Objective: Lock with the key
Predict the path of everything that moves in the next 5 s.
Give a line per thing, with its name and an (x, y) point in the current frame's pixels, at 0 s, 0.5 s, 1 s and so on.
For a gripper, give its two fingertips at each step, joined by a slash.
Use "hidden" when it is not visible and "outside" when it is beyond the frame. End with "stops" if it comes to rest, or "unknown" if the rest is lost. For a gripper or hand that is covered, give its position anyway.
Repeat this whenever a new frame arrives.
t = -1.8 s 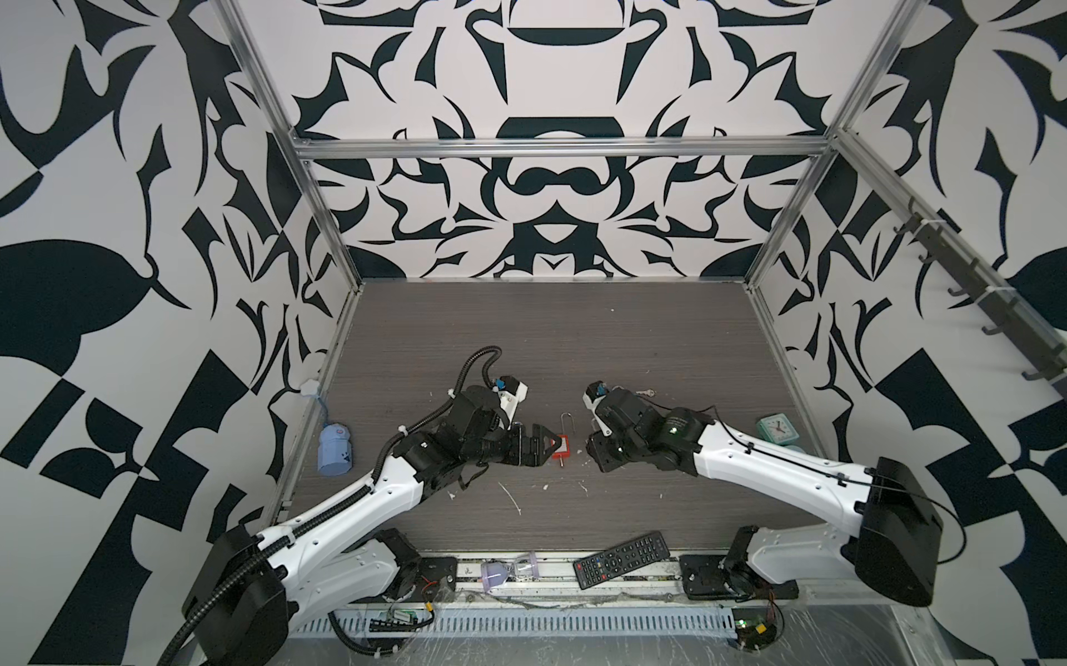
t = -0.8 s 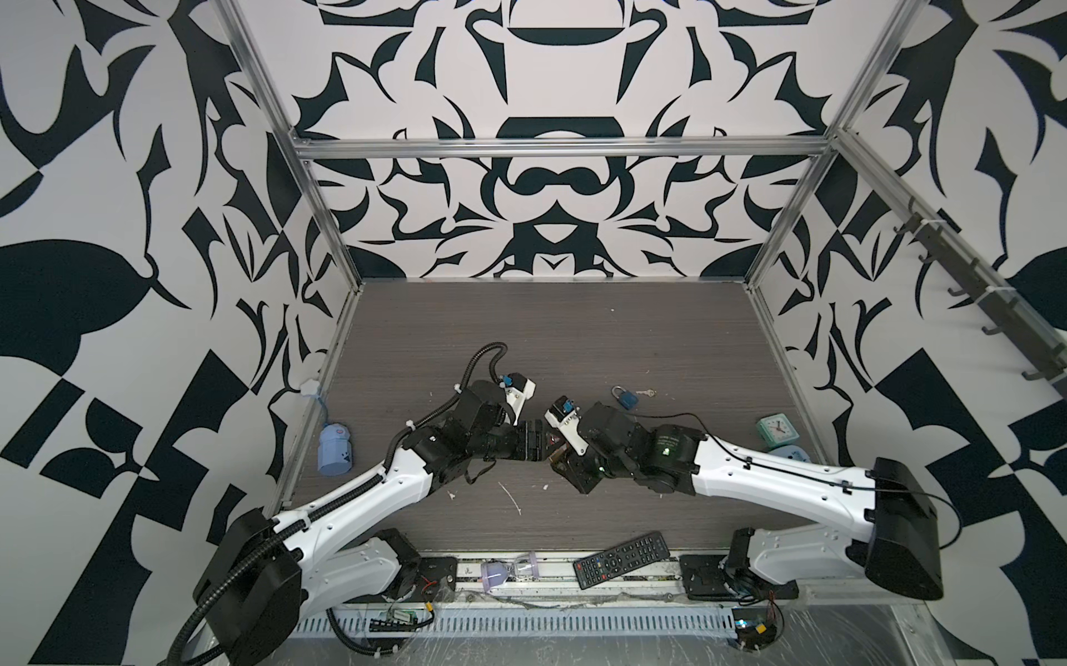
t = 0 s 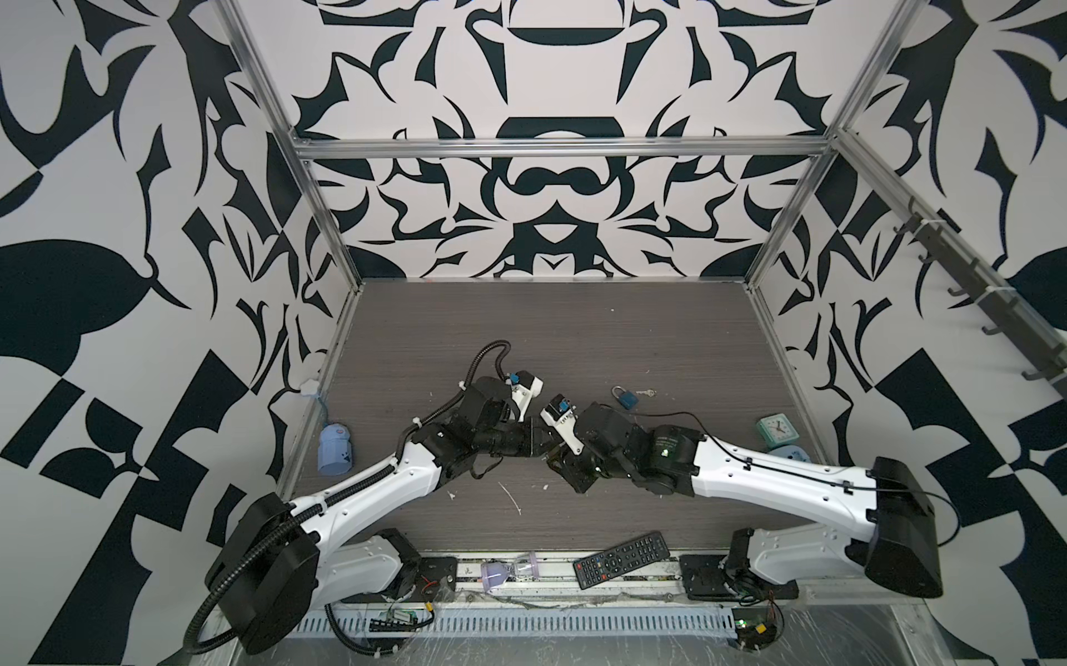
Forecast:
brass padlock: (555, 451) (544, 443) (540, 405) (545, 395) (549, 390) (552, 388) (561, 387) (574, 408) (587, 435) stops
robot's left gripper: (562, 438)/(563, 438) (548, 425)/(550, 425) (540, 390)/(540, 389) (546, 374)/(547, 373) (550, 375)/(551, 375) (552, 374)/(552, 374) (554, 379)/(554, 374) (538, 356)/(562, 358) (556, 383)/(580, 394) (560, 390)/(583, 403) (572, 403)/(591, 418)
robot's right gripper: (549, 462)/(561, 452) (553, 450)/(576, 434) (580, 414)/(591, 413) (564, 407)/(569, 408) (553, 400)/(555, 400) (548, 397)/(549, 397) (553, 397)/(553, 397) (610, 424)/(613, 424) (600, 452)/(601, 453) (589, 455)/(591, 456) (587, 445)/(588, 447)

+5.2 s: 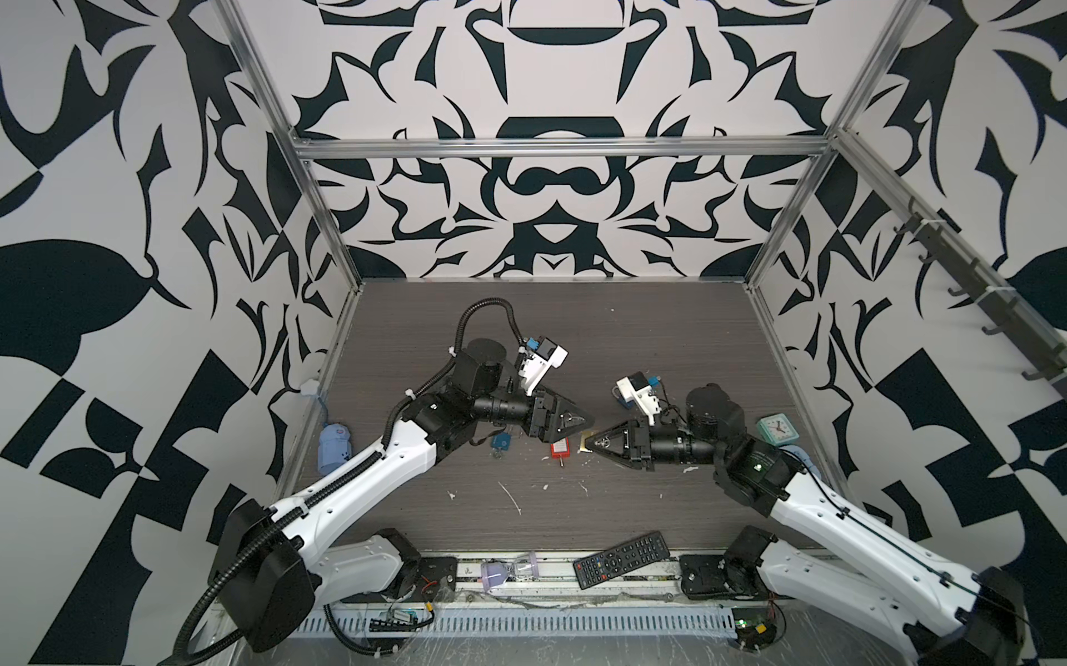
brass padlock: (587, 440) (587, 438) (588, 435) (592, 429) (599, 418) (600, 420) (598, 420) (605, 425) stops
robot's left gripper: (576, 407)/(594, 422) (577, 401)/(594, 415) (583, 407)/(598, 419) (587, 417)/(597, 425) (586, 422)/(593, 427) (585, 417)/(593, 422) (587, 418)/(592, 420) (589, 420)/(590, 421) stops
robot's right gripper: (586, 443)/(587, 444) (588, 443)/(589, 444) (586, 437)/(587, 438) (594, 428)/(595, 429) (601, 422)/(601, 424) (601, 423)/(601, 425) (599, 423)/(599, 425) (603, 427)/(603, 428) stops

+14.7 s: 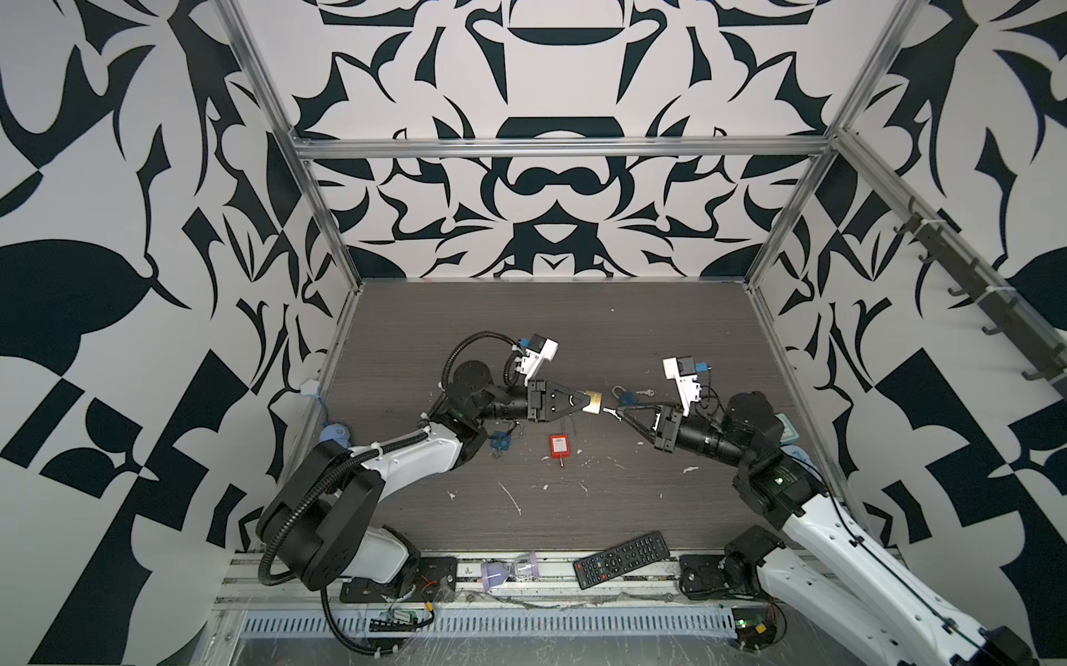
brass padlock: (590, 401) (583, 406) (575, 411) (572, 417) (572, 422) (582, 425) (596, 429) (603, 431) stops
robot's left gripper: (589, 401)/(589, 401) (582, 408)/(583, 407) (569, 414)/(572, 414) (571, 419)/(574, 419) (568, 424)/(571, 424) (581, 427)/(584, 427) (596, 430)/(600, 430) (606, 433)/(609, 433) (611, 432)/(614, 432) (604, 420)/(618, 423) (581, 373)/(615, 388)
robot's right gripper: (616, 409)/(617, 409) (623, 418)/(623, 418) (632, 422)/(632, 422) (633, 427)/(633, 427) (636, 428)/(637, 429) (630, 426)/(631, 426) (617, 412)/(618, 413) (627, 403)/(634, 408) (643, 407)/(650, 412) (644, 413)/(655, 420) (643, 414)/(656, 421)

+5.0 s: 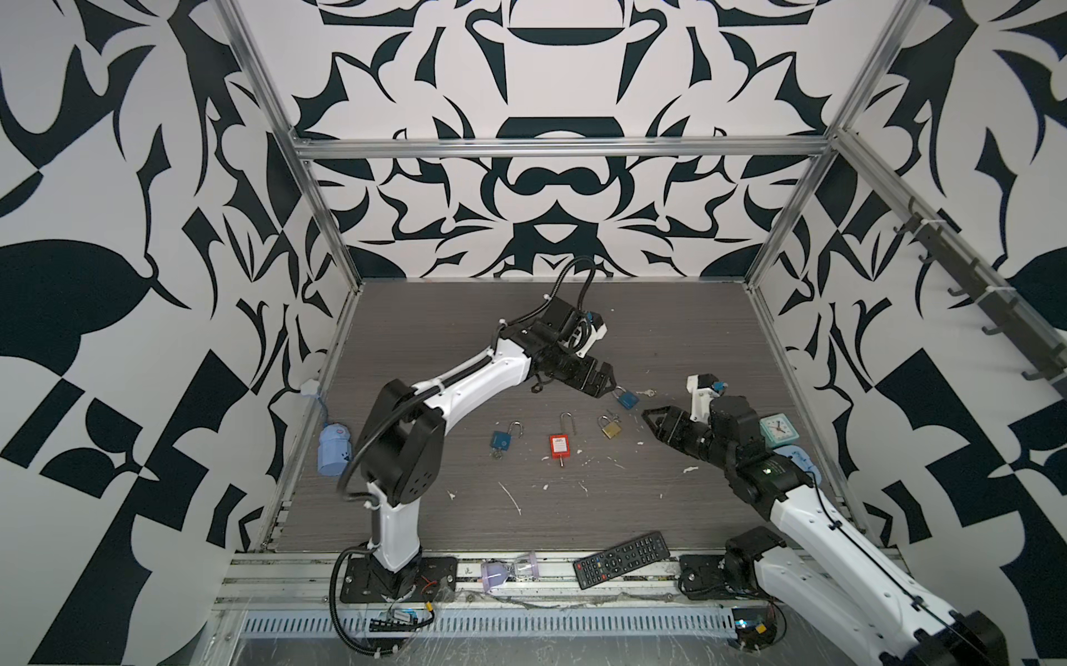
robot's left gripper: (581, 373)/(615, 388) (536, 411)/(573, 422) (525, 422)/(561, 433) (522, 423)/(558, 434) (518, 430)/(553, 438) (509, 428)/(541, 428) (512, 428)/(541, 427) (508, 427)/(536, 425) stops
robot's right gripper: (643, 414)/(656, 421) (597, 433)/(617, 434) (575, 438)/(596, 436) (570, 438)/(591, 436) (565, 447)/(590, 443) (555, 440)/(583, 435) (555, 444)/(583, 439) (548, 443)/(573, 439) (552, 447)/(572, 443) (554, 449)/(570, 446) (558, 453)/(575, 450)

